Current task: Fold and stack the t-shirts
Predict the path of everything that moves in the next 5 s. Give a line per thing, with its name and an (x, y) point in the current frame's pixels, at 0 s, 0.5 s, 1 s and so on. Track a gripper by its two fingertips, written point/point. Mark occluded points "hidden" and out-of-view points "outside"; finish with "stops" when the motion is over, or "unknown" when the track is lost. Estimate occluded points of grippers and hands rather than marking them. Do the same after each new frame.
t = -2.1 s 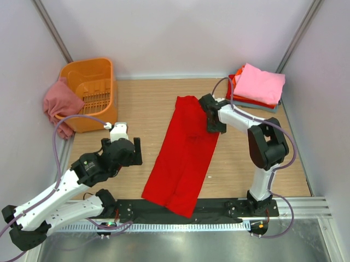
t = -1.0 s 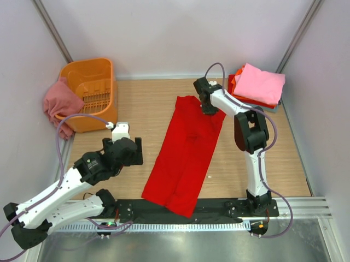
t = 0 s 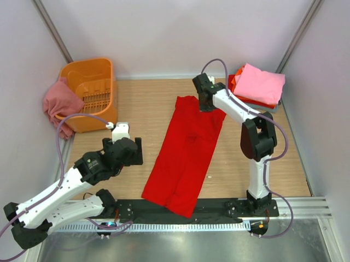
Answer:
red t-shirt: (185, 156) (185, 156) (185, 156) (185, 156) (185, 154) (188, 138) (189, 133) stops
robot's left gripper: (121, 154)/(141, 153) (121, 154)/(141, 153) (121, 154)/(141, 153) (135, 160)/(153, 160) (141, 169)/(158, 168) (142, 173)/(157, 172) (141, 174)/(156, 172) (157, 178)/(169, 177) (171, 179)/(176, 178) (173, 180)/(173, 180) (172, 180)/(172, 180)
robot's right gripper: (208, 111)/(208, 111) (209, 117)/(209, 117) (232, 119)/(238, 120) (214, 117)/(226, 119) (215, 123)/(223, 125) (205, 102)/(206, 102) (200, 92)/(211, 96) (222, 103)/(235, 108) (218, 154)/(228, 158) (213, 173)/(220, 176) (215, 178)/(219, 180)

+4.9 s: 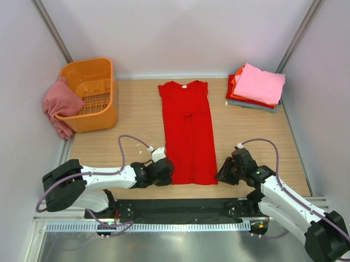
red t-shirt: (189, 133) (188, 133) (185, 134) (183, 126) (183, 119) stops
robot's left gripper: (172, 180)/(172, 180) (170, 181)/(170, 181) (162, 179)/(162, 179) (158, 154)/(159, 154) (158, 132)/(159, 132) (161, 116)/(161, 116) (159, 109)/(170, 106) (148, 117)/(161, 113) (151, 146)/(164, 141) (156, 145)/(164, 141) (161, 144)/(161, 144)
robot's right gripper: (215, 178)/(219, 179) (216, 181)/(216, 181) (213, 177)/(213, 177) (205, 151)/(205, 151) (205, 123)/(205, 123) (206, 116)/(206, 116) (201, 107)/(211, 111) (206, 110)/(219, 116) (202, 142)/(213, 148) (202, 143)/(209, 147) (205, 145)/(205, 145)

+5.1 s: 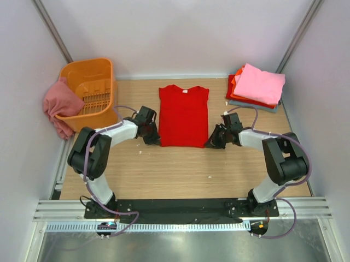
red t-shirt: (184, 117) (183, 127) (181, 129) (181, 127) (182, 122) (183, 120) (183, 120) (182, 121) (181, 122) (179, 123) (178, 123)
robot's left gripper: (161, 144)/(161, 144) (159, 151)/(159, 151) (155, 142)/(155, 142) (154, 120)/(154, 120) (149, 105)/(159, 101) (143, 110)/(154, 105) (166, 124)/(175, 121) (164, 137)/(171, 134) (153, 125)/(166, 123) (132, 136)/(147, 135) (120, 145)/(137, 143)
robot's right gripper: (206, 146)/(206, 146) (208, 150)/(208, 151) (211, 142)/(211, 142) (209, 119)/(209, 119) (198, 90)/(210, 94) (203, 97)/(218, 103) (199, 125)/(202, 127) (202, 140)/(204, 142) (207, 125)/(221, 130) (205, 114)/(218, 120) (195, 113)/(205, 119)

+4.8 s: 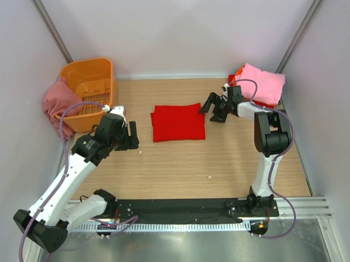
red t-shirt: (178, 123) (177, 123) (192, 100) (211, 80) (229, 74) (249, 68) (257, 69) (259, 79) (258, 85) stops
robot's left gripper: (123, 143)/(139, 142) (116, 148)/(133, 145) (106, 150)/(124, 146) stops
robot's right gripper: (199, 113)/(210, 120) (194, 120)/(194, 121) (198, 86)/(198, 87) (214, 65)/(215, 65) (235, 55)/(235, 55) (259, 52)/(259, 52) (266, 53)/(266, 54) (278, 71)/(278, 72) (275, 81)/(280, 89) (281, 86)/(293, 98) (285, 82)/(286, 84)

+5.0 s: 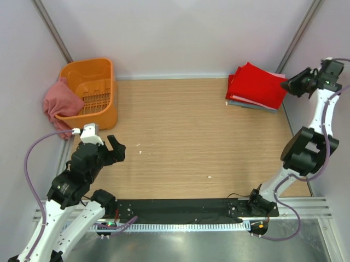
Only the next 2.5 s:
robot's left gripper: (108, 149)/(125, 145) (108, 149)/(125, 145) (108, 149)/(126, 145) (111, 147)/(129, 144) (111, 147)/(130, 144) (102, 138)/(124, 134)
robot's right gripper: (281, 84)/(282, 86) (274, 96)/(275, 97) (285, 91)/(293, 97) (228, 100)/(244, 106) (217, 144)/(235, 148) (222, 144)/(240, 149)

